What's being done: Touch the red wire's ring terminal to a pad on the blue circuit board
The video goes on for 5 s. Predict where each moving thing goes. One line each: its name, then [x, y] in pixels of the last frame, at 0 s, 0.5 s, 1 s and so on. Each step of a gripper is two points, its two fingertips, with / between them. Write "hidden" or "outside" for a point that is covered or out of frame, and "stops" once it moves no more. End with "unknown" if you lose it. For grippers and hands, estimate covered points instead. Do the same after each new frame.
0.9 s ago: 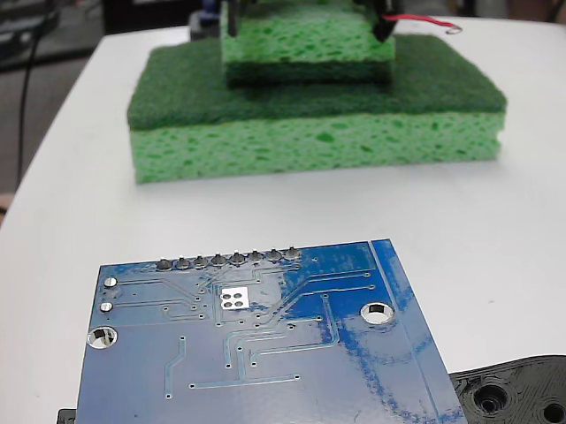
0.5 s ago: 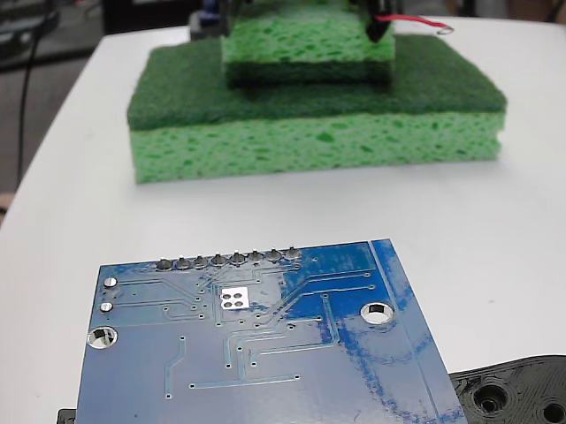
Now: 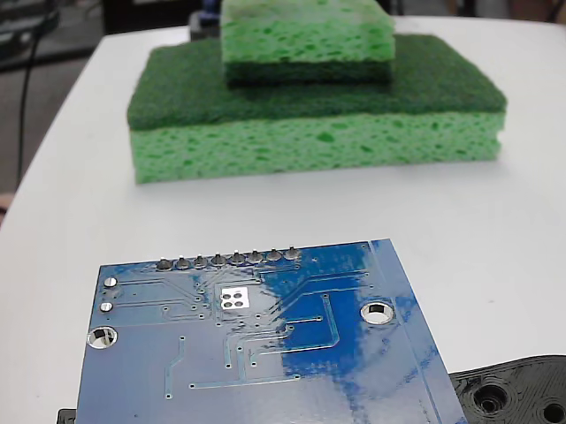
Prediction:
red wire with ring terminal: hidden hidden hidden [196, 103] [232, 159] [258, 207] [265, 225] [260, 234] [256, 238] hidden [421, 5]
robot gripper: outside outside outside [11, 34]/[188, 58] [30, 63]/[217, 102] [47, 95]/[238, 146] [51, 108]/[242, 161] [50, 115]/[239, 170] [50, 118]/[237, 175] outside [214, 44]/[377, 23]

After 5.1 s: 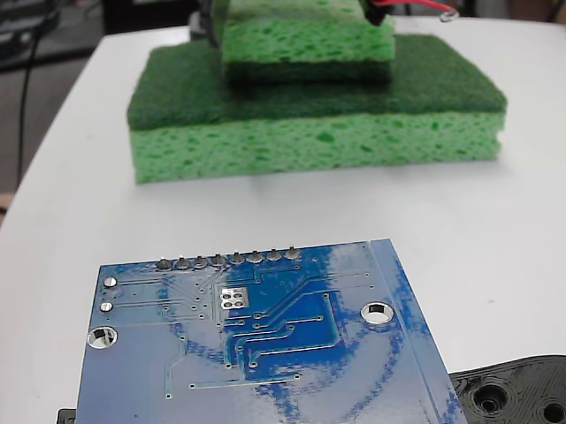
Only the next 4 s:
red wire with ring terminal: [421, 5] hidden [380, 19] [393, 19] [388, 20] stops
robot gripper: [214, 44]/[377, 23] [214, 32]/[368, 19] [212, 32]/[348, 39] [209, 37]/[357, 39] stops

